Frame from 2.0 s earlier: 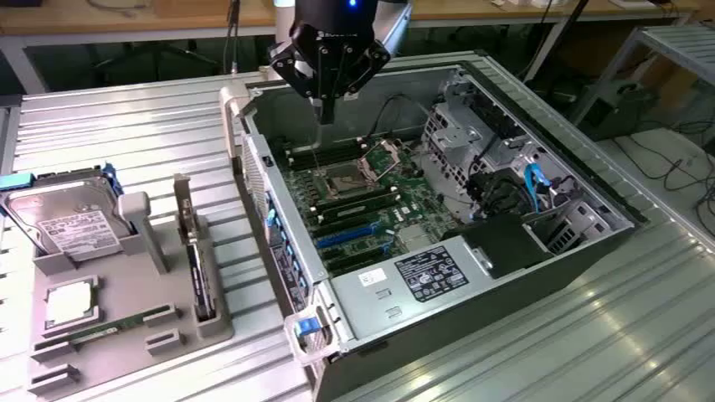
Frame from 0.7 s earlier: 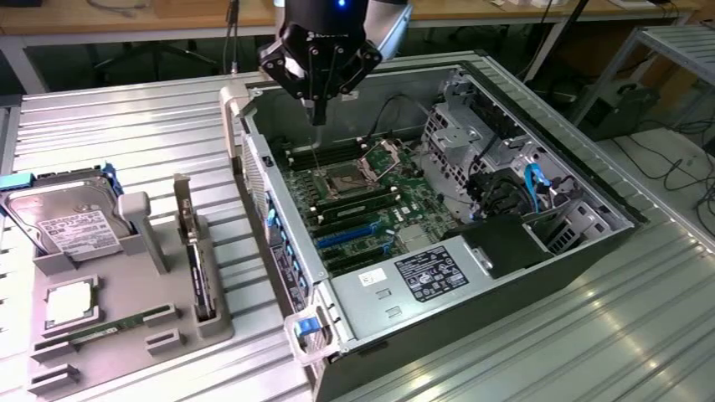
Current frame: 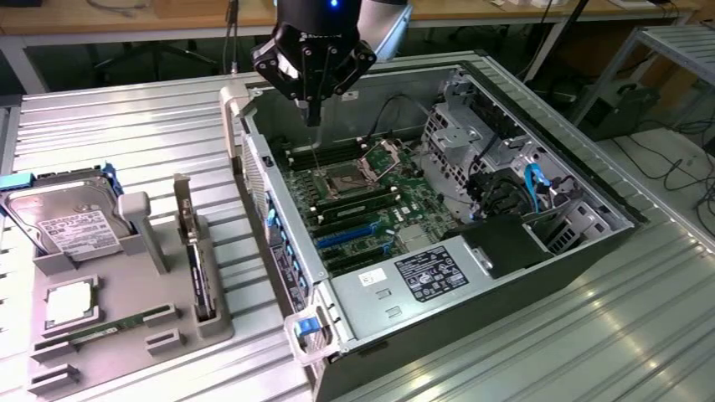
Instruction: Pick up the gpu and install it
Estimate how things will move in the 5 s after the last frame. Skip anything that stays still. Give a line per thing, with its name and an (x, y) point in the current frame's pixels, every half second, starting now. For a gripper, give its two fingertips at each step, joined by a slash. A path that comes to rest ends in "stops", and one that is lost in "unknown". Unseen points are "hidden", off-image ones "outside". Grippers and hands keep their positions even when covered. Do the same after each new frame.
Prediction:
gripper: (312, 121)/(312, 121) (308, 121)/(308, 121) (304, 122)/(304, 122) (301, 123)/(300, 123) (297, 123)/(297, 123) (293, 124)/(293, 124) (290, 125)/(289, 125) (286, 125)/(285, 125) (282, 126)/(281, 126) (278, 127)/(277, 127) (273, 127)/(273, 127)

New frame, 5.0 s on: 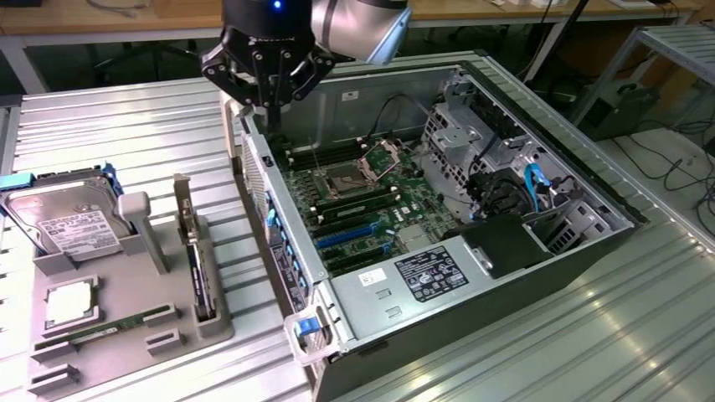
gripper: (273, 127)/(273, 127) (269, 128)/(269, 128) (265, 129)/(264, 129) (261, 129)/(261, 129) (257, 130)/(256, 130) (252, 131)/(252, 131) (246, 132)/(246, 132) (241, 133)/(241, 133) (236, 134)/(235, 134) (231, 135)/(230, 135) (225, 136)/(225, 136)

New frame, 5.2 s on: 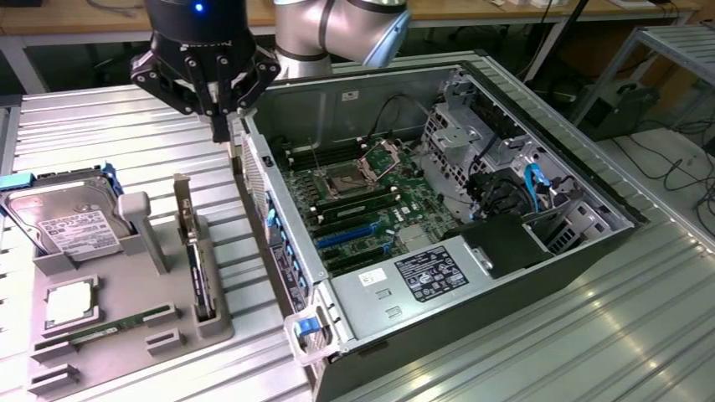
gripper: (223, 136)/(222, 136) (216, 137)/(215, 137) (211, 139)/(211, 139) (206, 141)/(205, 142) (194, 146)/(193, 146) (184, 149)/(183, 149) (177, 152)/(177, 152) (169, 157)/(168, 157) (165, 163)/(164, 163) (166, 168)/(165, 168) (167, 174)/(166, 174)

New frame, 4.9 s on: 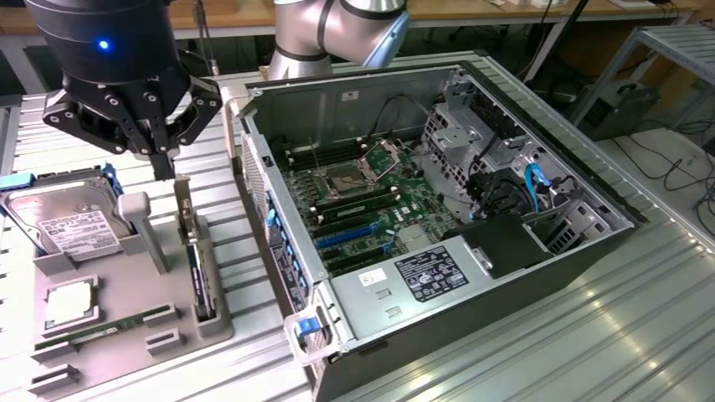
gripper: (167, 173)/(166, 173) (167, 176)/(166, 176) (167, 176)/(166, 176) (167, 176)/(166, 176) (175, 175)/(159, 178) (188, 172)/(144, 179) (199, 167)/(130, 178) (199, 167)/(130, 178) (199, 170)/(130, 182) (200, 174)/(132, 187) (201, 180)/(135, 194)

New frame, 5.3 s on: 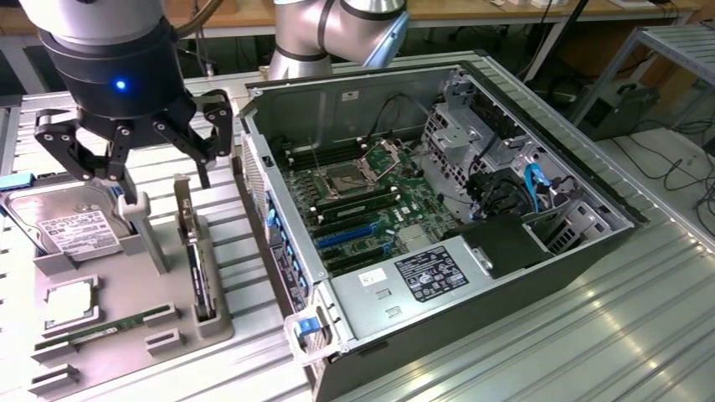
gripper: (202, 184)/(137, 197) (204, 189)/(139, 202) (205, 193)/(141, 207) (205, 196)/(142, 210) (206, 200)/(144, 214) (208, 205)/(146, 219) (209, 211)/(148, 225) (211, 217)/(151, 231) (212, 223)/(153, 237) (214, 229)/(156, 244) (215, 237)/(158, 251)

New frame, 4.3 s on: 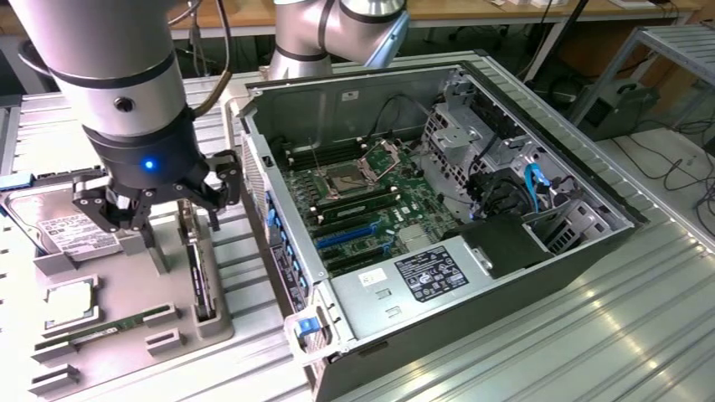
gripper: (213, 227)/(155, 241) (215, 234)/(158, 249) (216, 240)/(160, 255) (217, 244)/(162, 259) (218, 249)/(164, 263) (219, 253)/(166, 268) (220, 258)/(167, 272) (220, 262)/(169, 276) stops

